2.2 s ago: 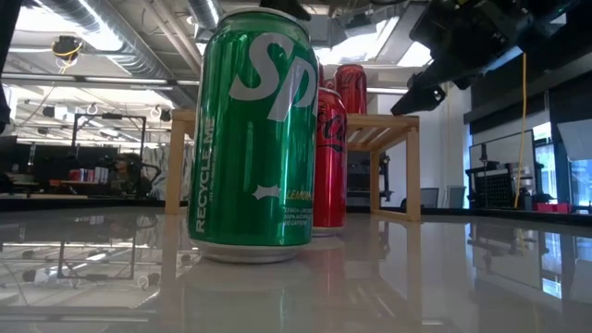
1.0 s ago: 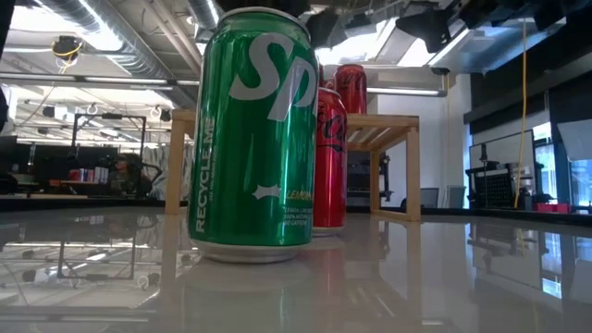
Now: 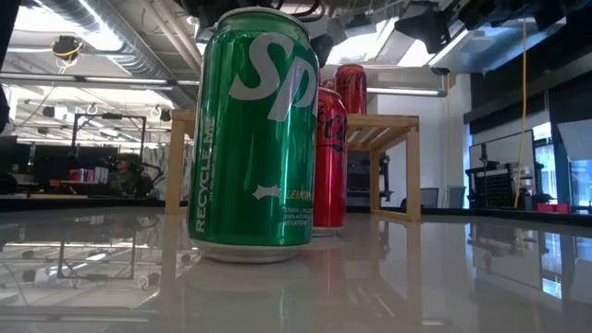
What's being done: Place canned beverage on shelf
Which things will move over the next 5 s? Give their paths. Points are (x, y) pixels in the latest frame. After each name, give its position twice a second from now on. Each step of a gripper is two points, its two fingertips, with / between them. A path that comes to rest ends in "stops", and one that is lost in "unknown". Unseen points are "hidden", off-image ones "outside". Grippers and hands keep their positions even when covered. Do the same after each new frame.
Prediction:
robot's left gripper: (311, 97)/(311, 97) (325, 66)/(325, 66) (328, 35)/(328, 35) (317, 56)/(317, 56) (318, 89)/(319, 89) (311, 99)/(311, 99) (312, 102)/(312, 102) (311, 96)/(311, 96) (304, 101)/(304, 101) (302, 104)/(302, 104) (308, 100)/(308, 100)

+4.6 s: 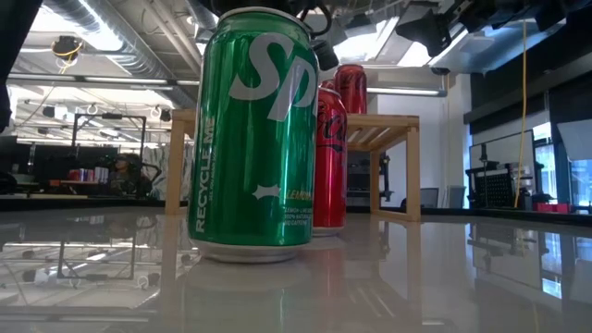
robot's left gripper: (303, 103)/(303, 103) (309, 99)/(309, 99) (310, 106)/(310, 106) (309, 108)/(309, 108) (304, 110)/(304, 110) (305, 109)/(305, 109) (309, 105)/(309, 105) (311, 101)/(311, 101) (318, 94)/(318, 94) (312, 94)/(312, 94) (305, 94)/(305, 94)

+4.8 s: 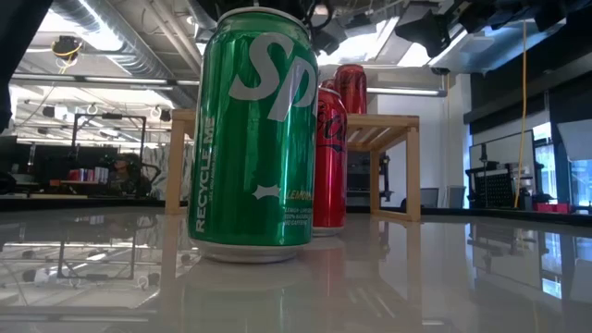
robot's left gripper: (307, 93)/(307, 93) (304, 94)/(304, 94) (302, 95)/(302, 95) (306, 93)/(306, 93) (304, 94)/(304, 94) (304, 93)/(304, 93) (303, 91)/(303, 91) (304, 92)/(304, 92) (314, 86)/(314, 86) (330, 62)/(330, 62) (382, 2)/(382, 2)

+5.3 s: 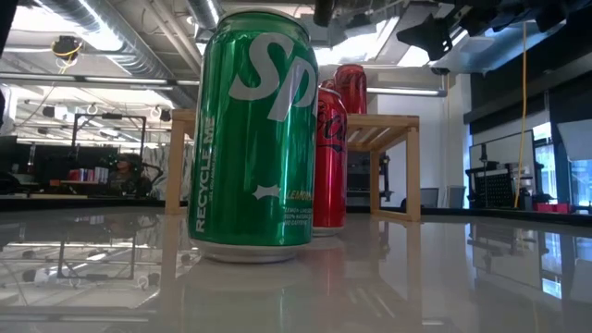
robot's left gripper: outside outside outside (407, 6)/outside (393, 34)/(409, 5) (392, 34)/(409, 5) (392, 34)/(409, 5) (393, 33)/(410, 4) (382, 50)/(412, 1) (384, 42)/outside (328, 58)/(371, 6)

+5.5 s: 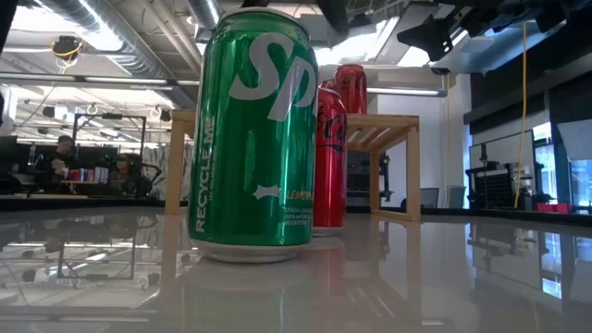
robot's left gripper: (298, 83)/(347, 43) (301, 106)/(355, 72) (305, 107)/(358, 78) (301, 107)/(348, 84) (299, 106)/(342, 88) (294, 110)/(328, 94) (301, 139)/(330, 132) (304, 143)/(335, 137) stops

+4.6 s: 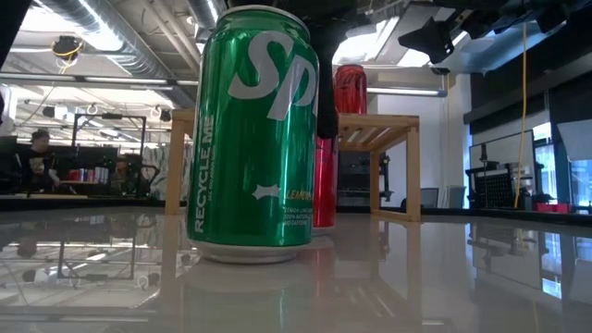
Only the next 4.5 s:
red Coca-Cola can: (302, 162) (307, 146) (324, 103) (334, 69) (337, 49) (325, 44) (317, 42) hidden hidden hidden
robot's left gripper: (307, 141)/(331, 137) (307, 138)/(330, 134) (333, 90)/(357, 77) (336, 59)/(358, 42) (337, 46)/(355, 28) (332, 29)/(348, 13) (317, 46)/(331, 35) (303, 63)/(318, 54) (295, 71)/(309, 64) (292, 83)/(305, 77)

